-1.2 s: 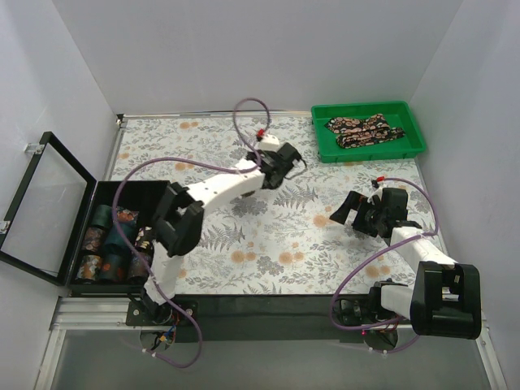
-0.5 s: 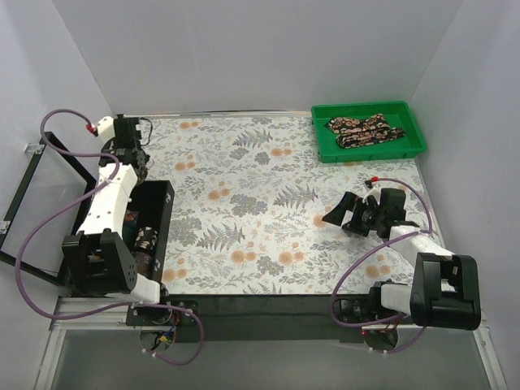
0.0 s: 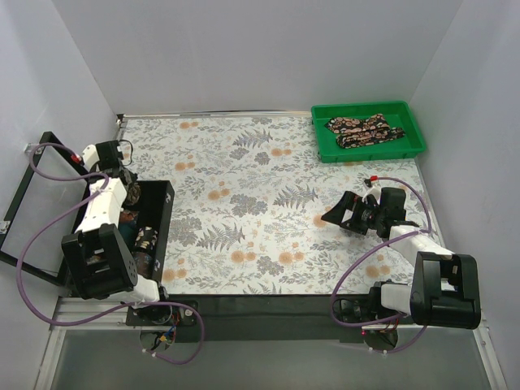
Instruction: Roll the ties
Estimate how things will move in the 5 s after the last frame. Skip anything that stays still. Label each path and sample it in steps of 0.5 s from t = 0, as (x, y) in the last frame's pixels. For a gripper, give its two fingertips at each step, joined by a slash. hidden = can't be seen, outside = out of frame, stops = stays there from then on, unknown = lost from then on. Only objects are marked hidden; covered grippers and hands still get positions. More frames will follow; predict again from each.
robot's left gripper: (121, 189)/(127, 182) (124, 190)/(128, 183) (124, 195)/(126, 186) (127, 202)/(127, 193) (128, 205)/(127, 183) (128, 207)/(127, 180) (124, 214)/(125, 184) (130, 198)/(152, 171) (91, 236)/(117, 219) (80, 238)/(107, 221) (82, 236)/(107, 215)
robot's right gripper: (322, 216)/(340, 224) (322, 217)/(339, 225) (321, 217)/(338, 225) (321, 217)/(338, 225) (321, 217)/(337, 224) (320, 216)/(336, 224) (321, 214)/(336, 221) (328, 206)/(347, 211) (359, 185)/(391, 186) (372, 196)/(408, 199) (377, 197)/(414, 201)

